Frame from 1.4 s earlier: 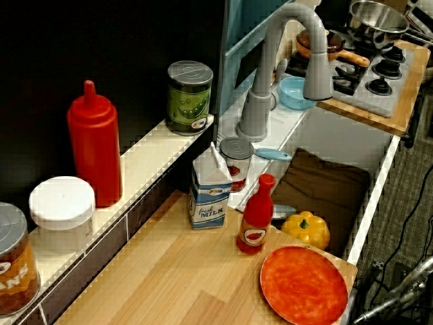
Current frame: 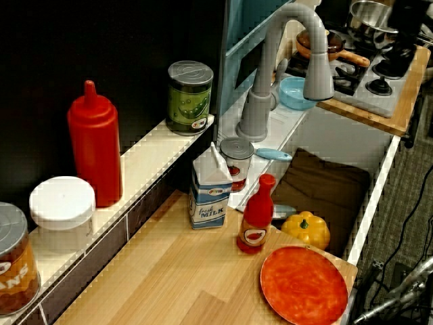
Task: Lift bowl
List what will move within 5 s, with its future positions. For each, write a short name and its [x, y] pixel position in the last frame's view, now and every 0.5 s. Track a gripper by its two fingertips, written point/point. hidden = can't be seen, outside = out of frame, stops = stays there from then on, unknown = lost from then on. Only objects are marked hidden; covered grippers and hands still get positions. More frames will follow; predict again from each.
light blue bowl: [298, 93] [298, 93] [298, 93] [298, 93] [298, 93] [298, 93] [298, 94] [300, 97] [310, 105] [325, 94] [342, 71]
black robot gripper: [389, 72]/[401, 77] [351, 71]/[366, 77] [332, 71]/[348, 77] [318, 71]/[334, 77] [309, 75]/[324, 81] [306, 84]/[322, 91] [308, 90]/[318, 95] [311, 95]/[316, 97] [314, 100]/[319, 102] [324, 90]/[329, 92] [338, 68]/[344, 70]

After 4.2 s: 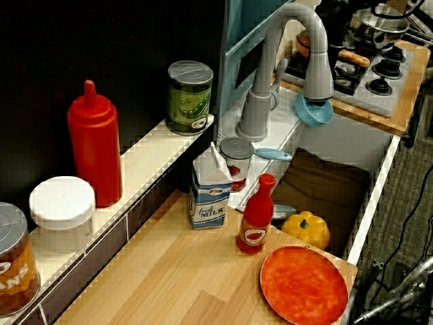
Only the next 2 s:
light blue bowl: [314, 108] [332, 85] [358, 59] [398, 27] [422, 9]
black robot gripper: [315, 102]/[320, 104] [329, 81]/[335, 83] [338, 68]/[344, 70] outside outside

